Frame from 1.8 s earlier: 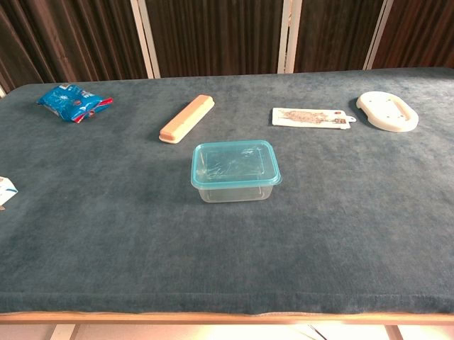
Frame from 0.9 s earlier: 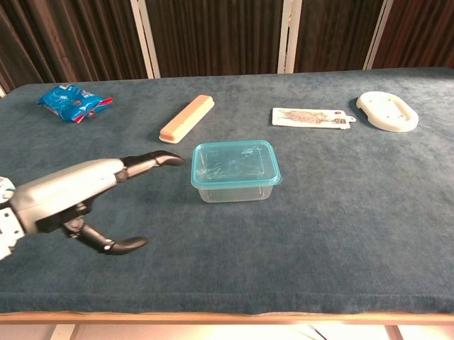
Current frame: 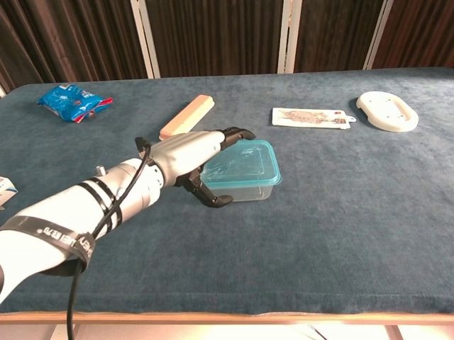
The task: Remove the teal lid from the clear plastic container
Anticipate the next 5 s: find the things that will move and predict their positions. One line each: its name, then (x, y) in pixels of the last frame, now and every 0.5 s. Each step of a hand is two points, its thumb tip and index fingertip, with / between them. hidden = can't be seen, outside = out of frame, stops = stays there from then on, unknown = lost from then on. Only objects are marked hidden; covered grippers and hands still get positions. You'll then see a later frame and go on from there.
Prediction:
teal plastic lid: (235, 164) (235, 164) (234, 162) (233, 160) (231, 181) (240, 185) (245, 189) stops
clear plastic container: (236, 176) (236, 176) (234, 174) (233, 173) (231, 193) (240, 198) (245, 201) stops
left robot hand: (233, 199)/(255, 137) (228, 195)/(250, 139) (225, 192)/(245, 138) (221, 190)/(241, 138) (214, 212)/(243, 154) (223, 219)/(251, 158) (229, 223)/(256, 160) stops
right robot hand: outside outside outside outside (453, 177)/(416, 101) (373, 208)/(345, 159) (312, 225)/(293, 194) (290, 223)/(276, 196) (284, 222)/(272, 197) (285, 220)/(274, 193) (286, 219)/(274, 192)

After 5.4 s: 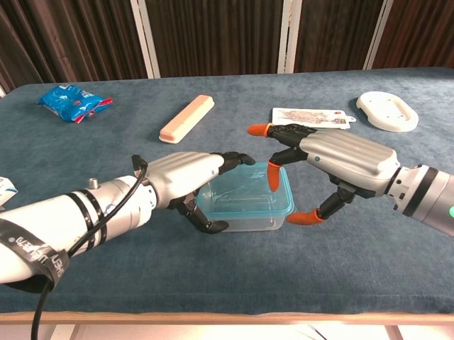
teal plastic lid: (245, 189) (243, 188) (242, 189) (241, 189) (240, 189) (240, 188) (244, 188) (240, 183) (242, 174) (250, 163) (254, 149)
clear plastic container: (245, 202) (244, 201) (244, 202) (242, 202) (241, 203) (243, 205) (246, 211) (245, 210) (246, 208) (249, 207) (248, 214)
left robot hand: (228, 225)/(255, 163) (227, 226)/(254, 164) (226, 227)/(254, 164) (224, 228)/(252, 166) (222, 229)/(251, 167) (223, 232)/(252, 169) (224, 237)/(256, 171) (222, 235)/(255, 170) (218, 228)/(251, 164) (213, 215)/(244, 150) (196, 192)/(223, 128)
right robot hand: (286, 218)/(275, 191) (285, 215)/(273, 186) (284, 210)/(272, 181) (283, 207)/(271, 177) (281, 199)/(269, 169) (280, 190)/(269, 161) (283, 195)/(269, 170) (274, 185)/(267, 174) (270, 174)/(269, 168) (272, 162)/(271, 157) (271, 142)/(270, 137)

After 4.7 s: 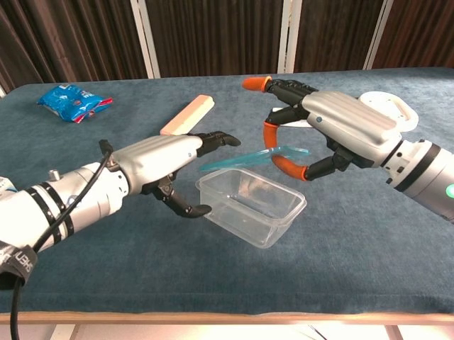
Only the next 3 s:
teal plastic lid: (254, 158) (253, 142) (313, 105) (348, 109) (348, 165) (352, 195) (353, 205)
clear plastic container: (250, 207) (246, 218) stops
left robot hand: (211, 209)/(240, 144) (186, 181)/(211, 117) (130, 162)/(153, 98) (89, 155)/(110, 93) (75, 161)/(96, 101) (60, 161)/(83, 101) (42, 164)/(69, 103)
right robot hand: (272, 157)/(272, 151) (270, 132)/(270, 127) (326, 91)/(326, 86) (355, 97)/(355, 92) (358, 168)/(336, 137) (392, 219)/(332, 148) (421, 236)/(351, 166)

